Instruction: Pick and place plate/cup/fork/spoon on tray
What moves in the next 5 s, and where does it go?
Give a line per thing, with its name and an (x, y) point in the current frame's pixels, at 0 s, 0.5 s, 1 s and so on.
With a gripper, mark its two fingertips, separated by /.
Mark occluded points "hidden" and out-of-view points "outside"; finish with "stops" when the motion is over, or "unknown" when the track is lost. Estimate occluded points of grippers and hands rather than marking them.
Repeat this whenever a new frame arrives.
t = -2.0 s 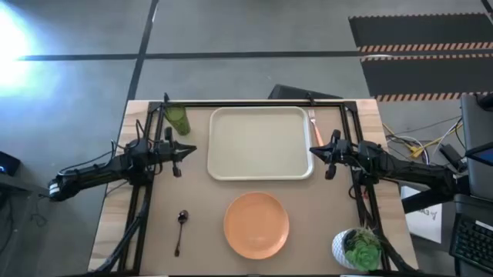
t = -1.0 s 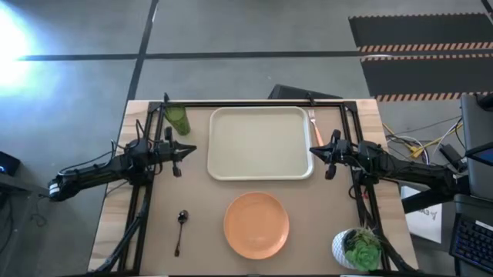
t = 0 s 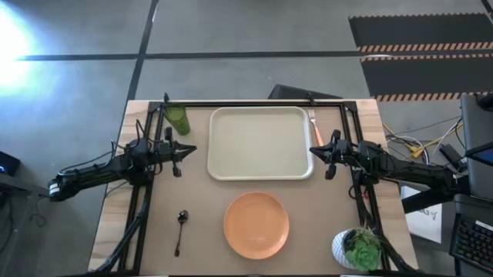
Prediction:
robot's left gripper: (197, 149)/(197, 149) (197, 148)/(197, 149) (197, 149)/(197, 149) (197, 149)/(197, 149) (197, 148)/(197, 148) (195, 144)/(195, 144) (190, 142)/(190, 142) (191, 139)/(191, 139) (184, 138)/(184, 138) (174, 139)/(174, 139) (171, 140)/(171, 140)
robot's right gripper: (309, 151)/(309, 151) (309, 151)/(309, 151) (309, 151)/(309, 151) (309, 151)/(309, 151) (309, 151)/(309, 150) (309, 148)/(309, 148) (321, 135)/(321, 135) (310, 128)/(310, 128) (280, 137)/(280, 137) (261, 166)/(262, 160) (266, 208)/(267, 201)

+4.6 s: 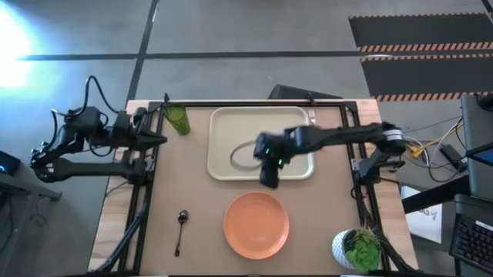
orange plate: (257, 225) (257, 225) (257, 225) (257, 225) (257, 225) (258, 216) (261, 191) (264, 166) (277, 142) (271, 158) (273, 162)
beige tray: (260, 143) (260, 143) (260, 143) (260, 143) (260, 143) (260, 143) (260, 143) (260, 143) (260, 143) (260, 152) (260, 155)
robot's right gripper: (261, 177)/(262, 171) (269, 208)/(270, 201) (270, 200)/(272, 194) (265, 200)/(267, 194) (266, 200)/(267, 193) (267, 201)/(267, 199) (262, 199)/(262, 199) (271, 149)/(271, 149) (293, 122)/(293, 122) (288, 139)/(288, 139) (292, 147)/(292, 147)

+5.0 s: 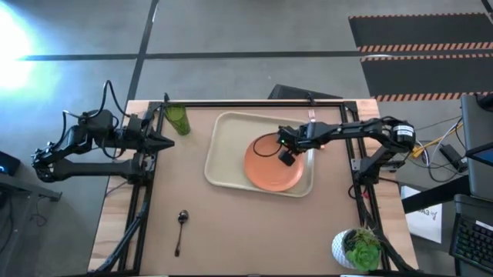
robot's left gripper: (179, 144)/(179, 144) (179, 144)/(179, 144) (179, 144)/(179, 144) (182, 127)/(182, 127) (181, 127)/(181, 127) (179, 120)/(183, 124) (172, 121)/(177, 125) (176, 122)/(180, 127) (176, 119)/(180, 124) (175, 118)/(179, 123) (177, 122)/(179, 125)
robot's right gripper: (292, 147)/(292, 147) (289, 149)/(290, 147) (288, 148)/(291, 144) (261, 138)/(264, 134) (249, 149)/(250, 144) (249, 162)/(250, 157) (249, 175)/(250, 170) stops

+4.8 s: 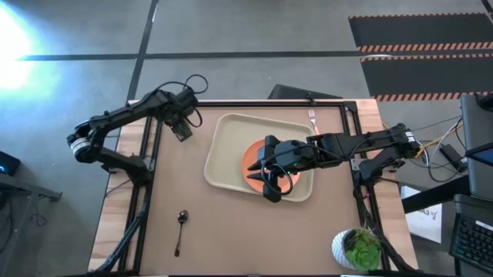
green cup: (177, 119) hidden hidden (229, 120) (232, 126) stops
robot's left gripper: (176, 120)/(180, 125) (179, 122)/(180, 122) (211, 111)/(211, 111) (227, 128)/(227, 128) (231, 131)/(231, 131) (229, 129)/(229, 129) (229, 130)/(229, 130) (229, 133)/(229, 133) (231, 132)/(232, 132) (237, 122)/(238, 124) (218, 108)/(218, 109)
robot's right gripper: (249, 175)/(249, 170) (249, 175)/(249, 170) (249, 175)/(249, 170) (249, 175)/(249, 170) (249, 175)/(250, 170) (250, 175)/(250, 170) (250, 176)/(251, 170) (250, 176)/(250, 170) (250, 176)/(250, 170) (251, 176)/(251, 170) (264, 164)/(266, 159)

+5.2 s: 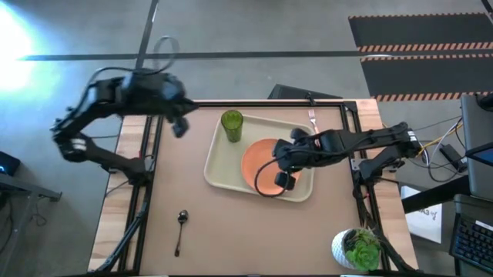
beige tray: (261, 158) (261, 158) (261, 158) (261, 158) (261, 158) (255, 156) stops
robot's left gripper: (198, 105)/(198, 105) (180, 113)/(180, 113) (184, 116)/(184, 116) (182, 115)/(182, 115) (184, 116)/(184, 116) (186, 117)/(186, 117) stops
robot's right gripper: (278, 160)/(278, 159) (303, 160)/(303, 160) (326, 168)/(326, 168) (328, 170)/(328, 170) (318, 173)/(318, 173) (307, 166)/(307, 166) (302, 160)/(302, 160) (306, 167)/(306, 167) (312, 170)/(312, 170) (302, 162)/(302, 162) (314, 165)/(314, 165)

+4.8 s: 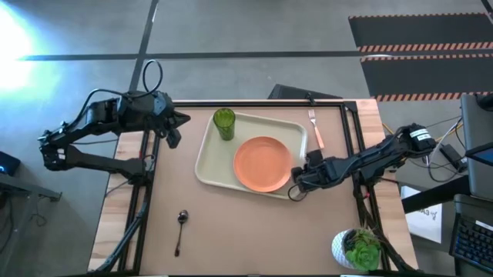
orange plate: (263, 164) (263, 164) (263, 164) (263, 163) (263, 163) (260, 163) (257, 162) (254, 161) (250, 160) stops
green cup: (224, 124) (224, 124) (224, 124) (223, 124) (223, 124) (222, 123) (222, 123) (221, 123) (217, 122) stops
beige tray: (252, 155) (252, 155) (252, 155) (251, 155) (251, 155) (250, 154) (249, 154) (248, 154) (244, 153) stops
robot's right gripper: (306, 166)/(306, 166) (312, 167)/(312, 167) (305, 166)/(305, 166) (299, 152)/(299, 152) (302, 149)/(302, 149) (289, 166)/(289, 166) (301, 163)/(301, 163) (305, 167)/(305, 167) (297, 162)/(297, 162) (302, 155)/(302, 155) (309, 143)/(313, 142)

